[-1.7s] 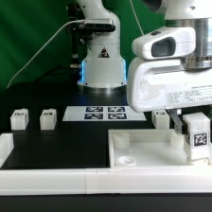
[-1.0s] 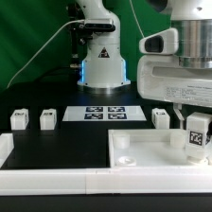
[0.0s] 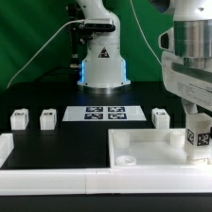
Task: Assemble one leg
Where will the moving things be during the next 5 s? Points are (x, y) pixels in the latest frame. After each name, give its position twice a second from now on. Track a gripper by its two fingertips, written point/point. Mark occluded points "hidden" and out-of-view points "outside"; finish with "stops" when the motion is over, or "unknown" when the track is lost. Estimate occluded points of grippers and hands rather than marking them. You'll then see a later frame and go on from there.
gripper: (195, 126)/outside (189, 126)/outside (182, 129)/outside (179, 134)/outside (184, 135)/outside (190, 134)/(207, 131) (190, 133)/(209, 133) (192, 130)/(210, 134) (201, 129)/(210, 136) (203, 129)/(210, 137) (197, 126)/outside

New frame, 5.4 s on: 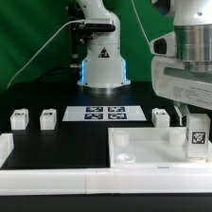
gripper: (190, 128)/outside (181, 132)/outside (180, 135)/outside (191, 134)/(210, 132) (190, 134)/(210, 133) (190, 132)/(209, 135) (196, 130)/(209, 137) (203, 130)/(207, 137) (204, 128)/(207, 140) (192, 127)/outside (183, 130)/outside

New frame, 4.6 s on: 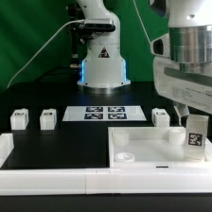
gripper: (189, 128)/outside (181, 131)/outside (179, 135)/outside (190, 134)/(210, 134) (190, 134)/(209, 134) (191, 132)/(209, 136) (199, 130)/(210, 137) (202, 130)/(208, 137) (194, 127)/outside (179, 130)/outside (175, 133)/outside

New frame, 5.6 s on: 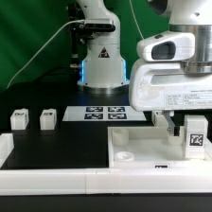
gripper: (178, 135)/(209, 134) (184, 135)/(203, 134) (186, 133)/(205, 135) (189, 132)/(205, 137) (192, 131)/(201, 138) (195, 131)/(197, 139) (188, 128)/(204, 143) (176, 130)/(210, 141) (172, 133)/outside (169, 136)/(210, 135) (178, 136)/(202, 135)

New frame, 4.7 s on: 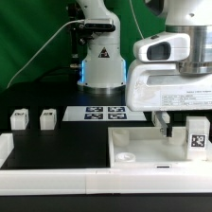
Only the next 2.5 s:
white table leg with tags: (197, 139) (190, 140) (192, 140) (195, 140) (198, 139) (199, 139)
gripper: (170, 136)/(210, 135) (181, 135)/(199, 135) (182, 134)/(201, 136) (191, 132)/(206, 138) (198, 131)/(203, 138) (201, 131)/(202, 138)

